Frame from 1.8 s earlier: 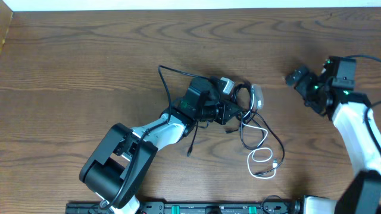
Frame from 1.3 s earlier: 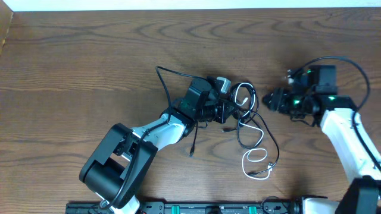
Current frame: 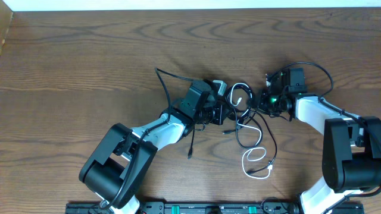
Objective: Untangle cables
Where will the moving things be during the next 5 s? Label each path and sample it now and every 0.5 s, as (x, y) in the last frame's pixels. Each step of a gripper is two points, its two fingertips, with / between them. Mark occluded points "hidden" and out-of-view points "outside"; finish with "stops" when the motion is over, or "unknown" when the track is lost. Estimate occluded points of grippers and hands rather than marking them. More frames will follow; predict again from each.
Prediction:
black cable bundle: (245, 118) (238, 121) (238, 121) (238, 121) (237, 120) (236, 119) (236, 120) (236, 123) (236, 128) (236, 132) (236, 136)
white cable: (250, 134) (240, 132) (240, 132) (240, 132) (239, 131) (238, 131) (238, 131) (239, 135) (243, 142) (246, 149) (245, 153)
robot's left gripper: (231, 110)/(232, 111) (218, 113)/(219, 113) (216, 112)/(217, 112) (216, 112)/(217, 112) (215, 112)/(216, 112) (215, 111)/(215, 111) (215, 111)/(215, 111) (214, 115)/(214, 115) (212, 116)/(221, 117) (207, 104)/(222, 109) (187, 76)/(202, 81)
robot's right gripper: (249, 103)/(249, 103) (258, 96)/(258, 96) (247, 102)/(253, 103) (247, 99)/(249, 99) (243, 98)/(244, 98) (242, 93)/(242, 93) (246, 94)/(248, 94) (237, 100)/(242, 101) (237, 99)/(237, 99) (245, 110)/(245, 110) (246, 116)/(246, 116)

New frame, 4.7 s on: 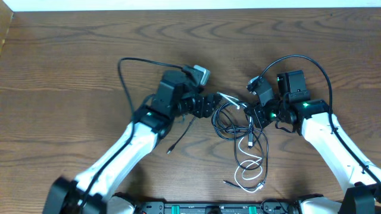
black cable bundle: (236, 134) (236, 138) (238, 139) (250, 145) (252, 142) (251, 132) (254, 119) (256, 113) (256, 113) (256, 113) (255, 109)
white cable: (247, 152) (244, 154) (244, 155) (253, 161) (258, 151) (260, 134) (258, 117) (256, 111) (256, 112) (256, 112) (254, 107)
robot's left gripper: (204, 88)/(221, 97) (189, 78)/(202, 82) (218, 110)/(228, 116) (230, 120)/(231, 121) (227, 120)/(228, 121) (224, 118)/(225, 119) (221, 121)/(222, 122) stops
robot's right gripper: (246, 111)/(246, 111) (245, 117)/(245, 117) (245, 117)/(245, 117) (243, 125)/(243, 125) (244, 118)/(244, 118) (257, 95)/(257, 95) (318, 56)/(318, 56) (306, 60)/(305, 63) (256, 78)/(265, 96) (247, 73)/(257, 90) (257, 63)/(257, 63)

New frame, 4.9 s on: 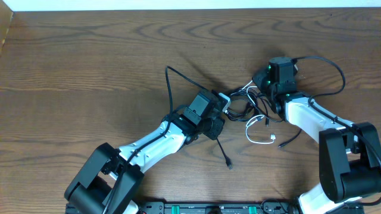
black cable bundle: (256, 113) (252, 93) (258, 105) (270, 111) (280, 110) (280, 105) (280, 105) (279, 107) (268, 117) (253, 131) (252, 133)
white cable: (255, 111) (251, 89) (262, 87) (274, 88) (278, 87) (272, 82) (272, 82) (272, 83) (261, 92) (247, 104) (247, 107)
robot's left gripper: (221, 121)/(222, 122) (219, 121)/(222, 123) (216, 118)/(227, 125) (214, 114)/(234, 126) (229, 106)/(249, 124) (238, 99)/(259, 118) (242, 87)/(265, 94) (246, 87)/(261, 89) (244, 98)/(245, 98) (213, 112)/(230, 119) (223, 117)/(225, 117)
robot's right gripper: (258, 72)/(260, 75) (261, 43)/(261, 43) (271, 55)/(271, 55) (300, 58)/(300, 58) (292, 63)/(292, 63) (284, 71)/(287, 73) (292, 70)/(299, 73) (297, 69)/(305, 73) (294, 70)/(308, 75) (290, 74)/(304, 80) (274, 75)/(292, 84)

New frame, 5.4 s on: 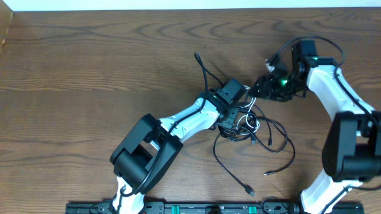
white cable: (248, 111) (247, 110) (249, 107) (254, 102) (252, 107) stops
robot's right gripper: (250, 93)/(262, 96) (249, 98)/(260, 98) (253, 97)/(253, 97) (319, 51)/(319, 51) (353, 26)/(364, 27) (278, 86)/(290, 92) (249, 96)/(260, 102) (250, 102)/(250, 102) (339, 35)/(339, 35) (317, 72)/(325, 77) (259, 93)/(267, 97)

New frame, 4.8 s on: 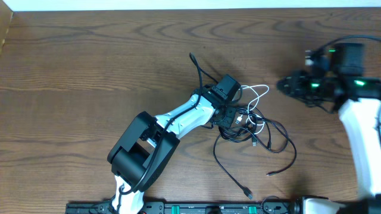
black cable bundle: (251, 136) (251, 136) (251, 136) (251, 136) (251, 136) (251, 136) (251, 137) (251, 140) (251, 135) (257, 128) (273, 129)
white cable: (254, 106) (252, 108) (252, 108) (251, 109) (250, 110) (256, 105) (254, 107) (258, 110) (263, 105) (265, 102) (273, 108)
robot's left gripper: (224, 119)/(225, 120) (224, 120)/(225, 120) (224, 120)/(225, 120) (224, 120)/(225, 120) (224, 120)/(225, 120) (224, 120)/(225, 120) (224, 120)/(225, 120) (229, 115)/(230, 116) (237, 109)/(238, 110) (250, 118)/(251, 119) (223, 103)/(223, 104)
robot's right gripper: (276, 84)/(285, 88) (248, 100)/(251, 103) (243, 102)/(251, 108) (243, 100)/(247, 103) (242, 105)/(242, 105) (273, 89)/(273, 89) (286, 81)/(286, 81) (266, 109)/(276, 112) (260, 126)/(267, 127) (265, 114)/(275, 119) (305, 128)/(314, 136)

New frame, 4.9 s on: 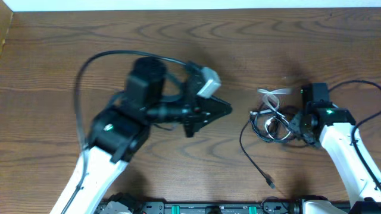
black cable bundle: (273, 129) (276, 128) (276, 128) (274, 126) (261, 120) (246, 118) (251, 125) (242, 123) (249, 128) (251, 130) (252, 133)
white cable: (273, 109) (274, 105) (274, 105) (272, 104) (260, 94) (253, 84) (263, 95) (251, 92) (264, 102) (263, 105) (263, 108)
robot's left gripper: (231, 108)/(231, 109) (214, 93)/(221, 102) (236, 101)/(255, 113) (252, 126)/(258, 129) (235, 111)/(236, 112) (237, 112)/(238, 114) (242, 117)/(243, 119) (248, 119)/(249, 120) (252, 117)/(253, 119) (238, 110)/(239, 111) (232, 118)/(233, 118)
robot's right gripper: (299, 126)/(310, 135) (277, 118)/(289, 123) (285, 88)/(309, 98) (293, 88)/(318, 98) (293, 96)/(312, 105) (272, 99)/(285, 99) (268, 102)/(277, 103) (258, 102)/(266, 103) (263, 104)/(263, 104) (300, 106)/(300, 106) (339, 103)/(339, 103)

